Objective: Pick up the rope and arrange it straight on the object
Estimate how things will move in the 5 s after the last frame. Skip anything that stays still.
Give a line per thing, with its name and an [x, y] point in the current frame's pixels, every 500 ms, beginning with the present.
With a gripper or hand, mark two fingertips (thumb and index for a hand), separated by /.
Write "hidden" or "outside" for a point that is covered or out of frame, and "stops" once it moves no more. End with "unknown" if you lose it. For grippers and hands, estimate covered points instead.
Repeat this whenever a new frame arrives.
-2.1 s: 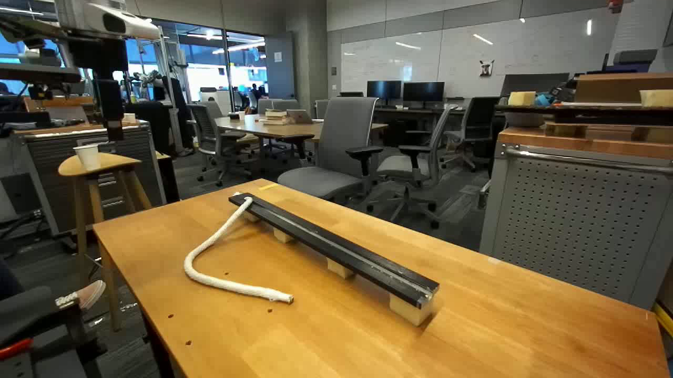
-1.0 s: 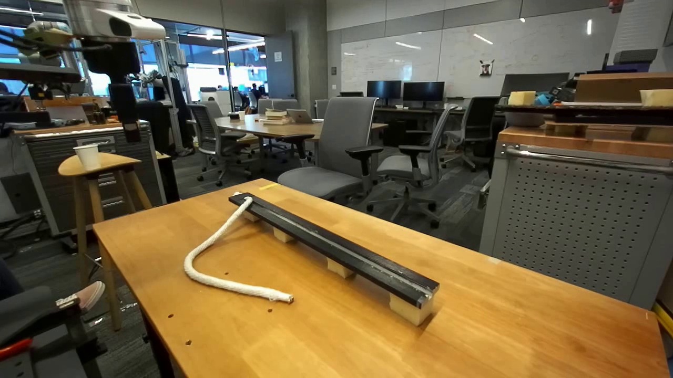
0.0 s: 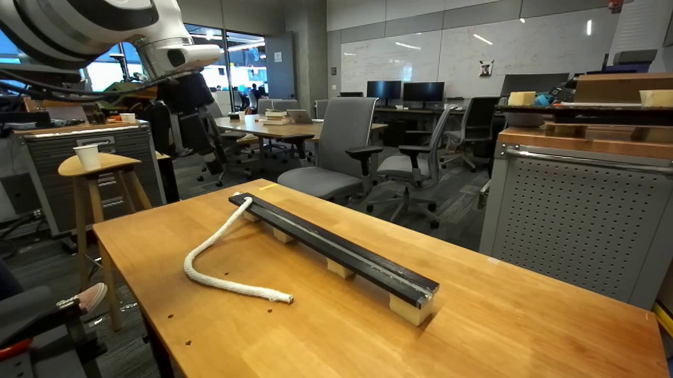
gripper: [219, 172]/[224, 163] [219, 177]/[221, 168] [218, 177]/[220, 168] [221, 195]/[233, 184] [235, 225]/[253, 207] [255, 247]/[271, 226] [269, 266]/[284, 242] [275, 285]/[290, 260] [273, 296]/[289, 271] [277, 301]/[288, 285] [282, 297]/[285, 294]

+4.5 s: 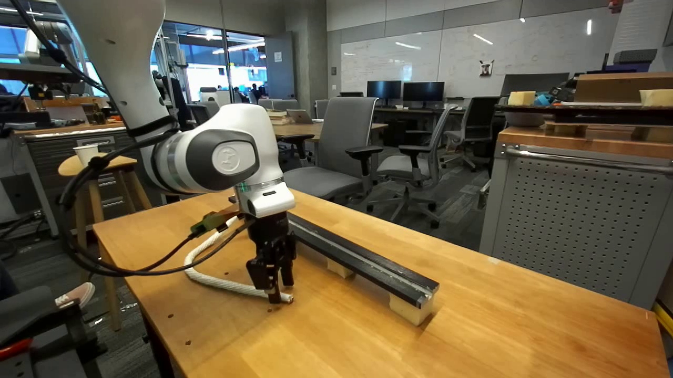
white rope: [225, 262] [228, 262] [234, 260] [265, 241] [295, 221] [309, 195] [316, 189] [318, 205] [323, 207] [326, 219] [328, 226]
human hand: outside outside outside outside outside outside [7, 175]/[16, 182] [16, 176]/[22, 188] [21, 190]/[25, 201] [27, 205]/[31, 216] [35, 215]/[39, 225]
gripper: [276, 301]/[288, 284] [282, 297]/[285, 294] [292, 297]/[294, 293] [326, 251]/[328, 248] [347, 197]/[349, 195] [364, 155]/[366, 152] [369, 150]/[372, 148] [376, 181]/[379, 178] [390, 188]/[393, 185] [394, 216]/[397, 212] [400, 236]/[404, 233]

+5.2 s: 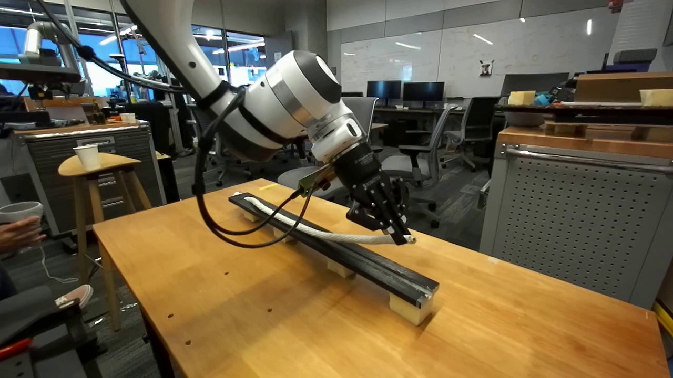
white rope: [329, 229] [326, 233] [323, 237] [336, 241] [344, 245] stops
human hand: [39, 218]/[42, 228] [40, 224]/[42, 233] [41, 230]/[41, 239] [55, 232]/[56, 240] [58, 236]/[58, 244] [52, 227]/[52, 237] [32, 195]/[34, 204] outside outside outside outside
gripper: [404, 243]/[408, 239] [404, 260]/[408, 257] [397, 275]/[401, 271] [411, 283]/[415, 279] [424, 287]/[428, 284] [423, 290]/[433, 281] [415, 283]/[441, 259] [384, 219]/[404, 197] [338, 181]/[348, 166] [313, 170]/[316, 159] [275, 155]/[272, 148]

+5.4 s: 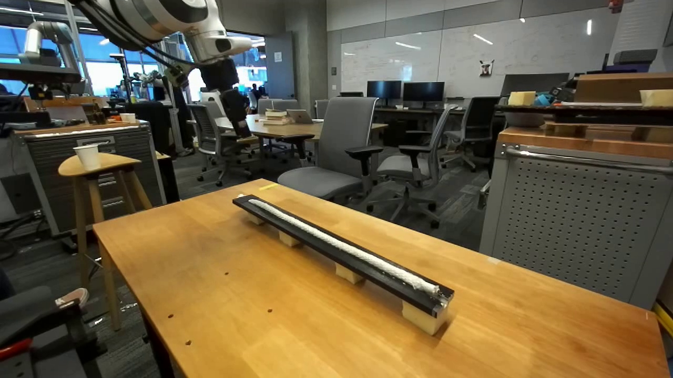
gripper: [249, 136]/[243, 134] [226, 121]/[216, 124] [216, 119]/[203, 121] [215, 122]/[202, 125] [225, 134]/[209, 136] [235, 147]/[221, 146] [241, 157]/[230, 153] [241, 170]/[233, 165] [241, 174]/[237, 173] [239, 182]/[239, 182] [245, 193]/[245, 193]

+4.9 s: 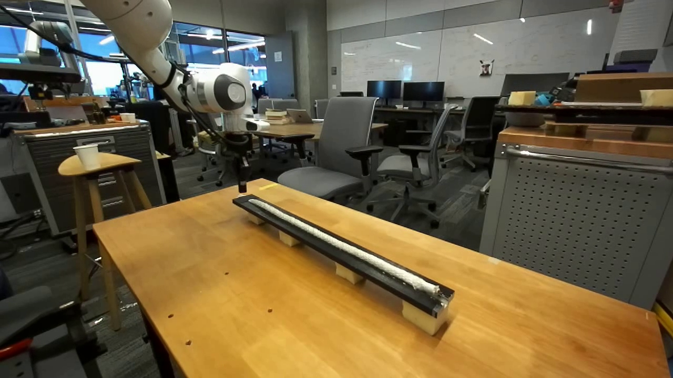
gripper: [244, 192]/[244, 192] [250, 196]/[250, 196] [253, 199]/[253, 199] [254, 200]/[254, 200] [254, 200]/[254, 200] [254, 200]/[254, 200] [254, 202]/[254, 202] [255, 203]/[255, 203] [257, 202]/[256, 202] [260, 204]/[260, 204] [263, 206]/[263, 206]

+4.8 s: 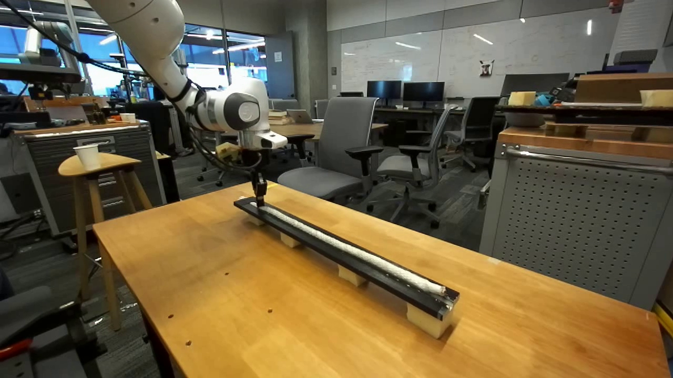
gripper: [262, 206]/[262, 206] [265, 207]/[265, 207] [268, 209]/[268, 209] [273, 212]/[273, 212] [274, 214]/[274, 213] [276, 212]/[276, 212] [278, 210]/[278, 210] [278, 216]/[278, 216] [277, 217]/[277, 217] [283, 219]/[283, 219] [290, 221]/[290, 221]

